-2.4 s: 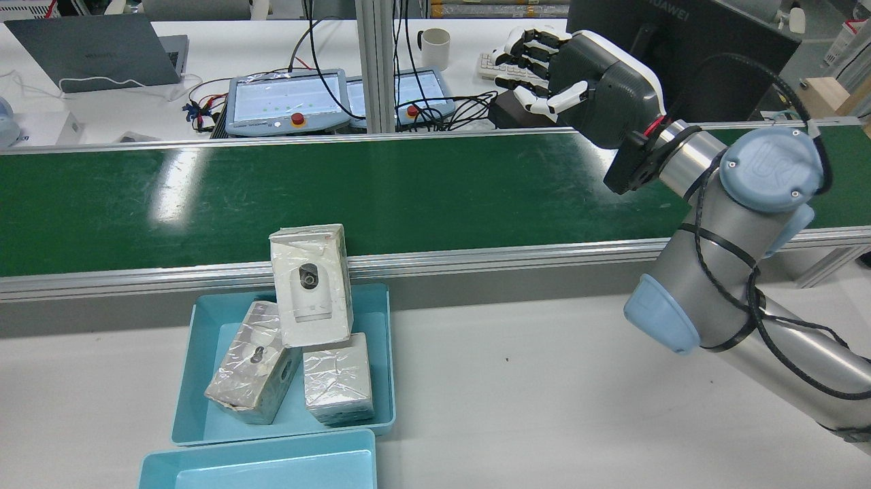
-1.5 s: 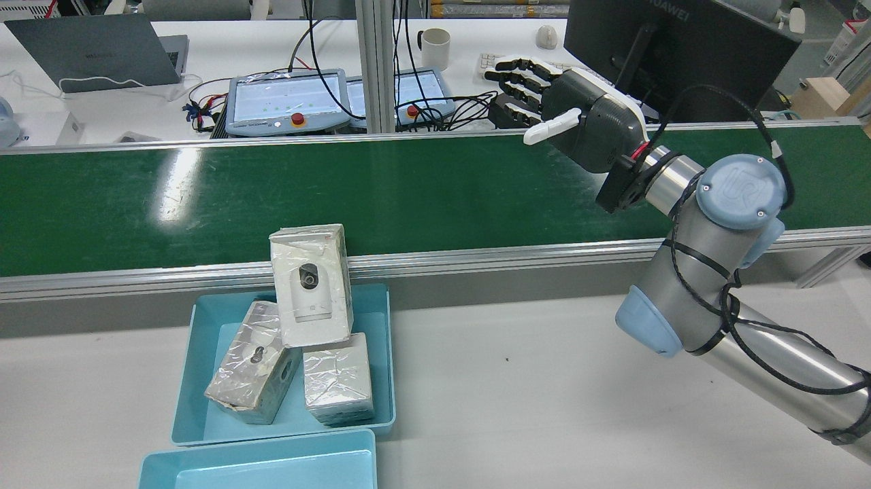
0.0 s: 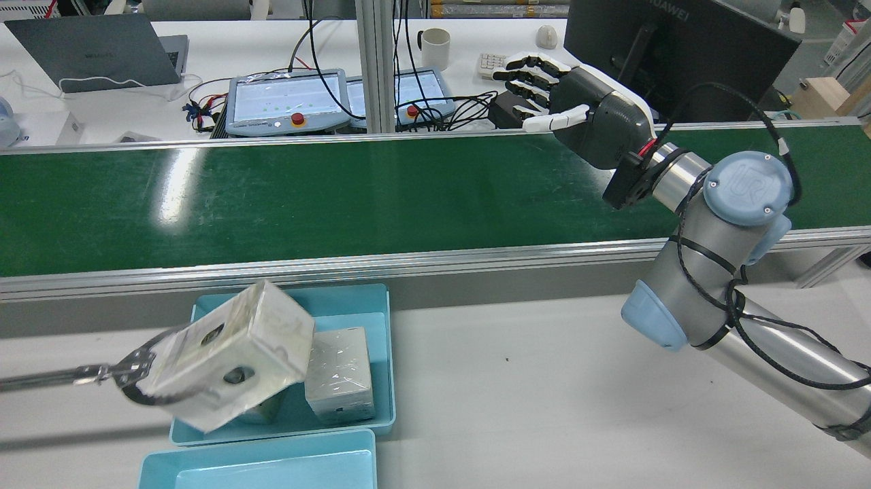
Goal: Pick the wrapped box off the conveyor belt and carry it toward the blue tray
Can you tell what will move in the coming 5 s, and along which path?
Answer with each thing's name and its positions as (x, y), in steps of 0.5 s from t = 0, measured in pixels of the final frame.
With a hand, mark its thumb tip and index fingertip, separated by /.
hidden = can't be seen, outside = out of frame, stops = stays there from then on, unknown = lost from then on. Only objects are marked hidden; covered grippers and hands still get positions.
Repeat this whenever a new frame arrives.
tall white wrapped box: hidden hidden hidden (6, 189) (15, 182) (24, 175) (36, 171) (53, 169) (72, 168) (93, 168) (115, 167)
white wrapped box with camera picture: (229, 356) (256, 403) (283, 451) (304, 488) (301, 488) stops
plain white wrapped box: (338, 376) (286, 406) (234, 435) (193, 459) hidden hidden hidden hidden hidden hidden hidden
shiny wrapped box: (256, 361) (256, 361) (256, 361) (256, 361) (256, 361) (256, 361) (256, 361) (260, 362) (262, 367) (252, 378) (245, 387)
metal reacher tool: (103, 372) (95, 405) (86, 438) (83, 458) (106, 424) (128, 391) (140, 363) (139, 360) (136, 381) (127, 397) (120, 409)
five-fingered robot hand: (524, 125)/(505, 67) (525, 124)/(507, 65) (527, 122)/(509, 64) (528, 121)/(511, 62) (529, 119)/(512, 62) (530, 118)/(514, 61) (532, 116)/(515, 60) (536, 113)/(517, 56) (538, 113)/(519, 55) (535, 117)/(516, 61) (532, 121)/(514, 66)

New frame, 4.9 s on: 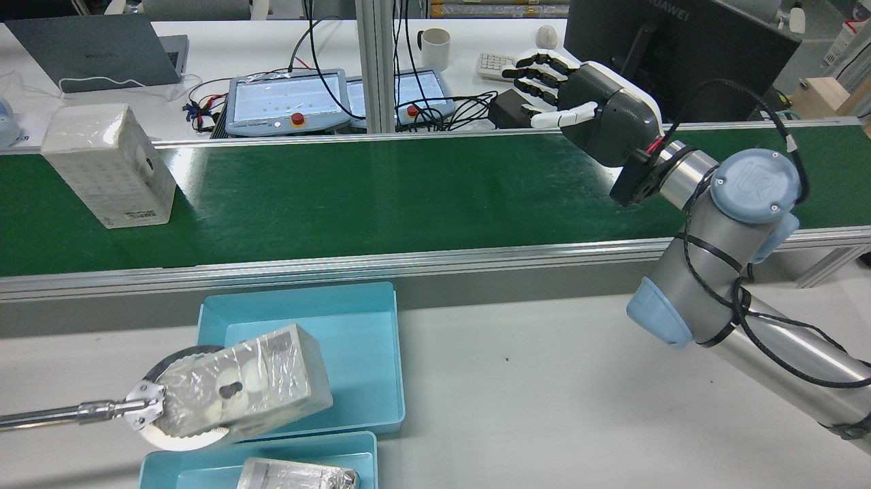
tall white wrapped box: (110, 167) (131, 166) (153, 164) (176, 164) (201, 163) (225, 162) (246, 161) (269, 159) (291, 158) (313, 158) (335, 156)
five-fingered robot hand: (532, 121)/(514, 65) (534, 123)/(514, 67) (535, 125)/(513, 69) (536, 123)/(515, 66) (538, 121)/(516, 64) (539, 120)/(516, 62) (526, 130)/(506, 74) (505, 148)/(488, 93) (492, 150)/(476, 90) stops

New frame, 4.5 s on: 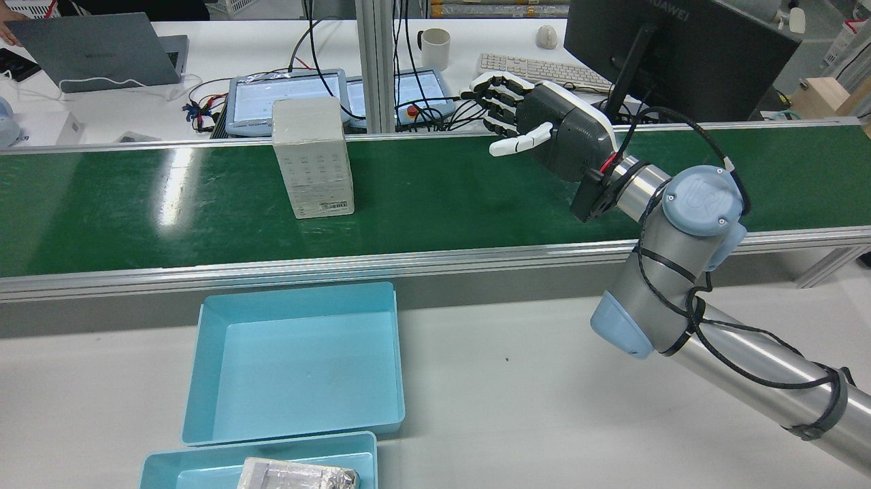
tall white wrapped box: (313, 158) (335, 156) (358, 155) (380, 155) (401, 154) (422, 153) (444, 152) (461, 151) (479, 150) (489, 142) (481, 135)
five-fingered robot hand: (491, 149)/(471, 88) (489, 148)/(471, 90) (489, 151)/(470, 92) (485, 149)/(470, 94) (484, 150)/(470, 95) (484, 150)/(470, 96) (483, 151)/(470, 98) (483, 151)/(471, 98) (482, 152)/(473, 98) (488, 146)/(481, 84) (484, 141)/(478, 65)

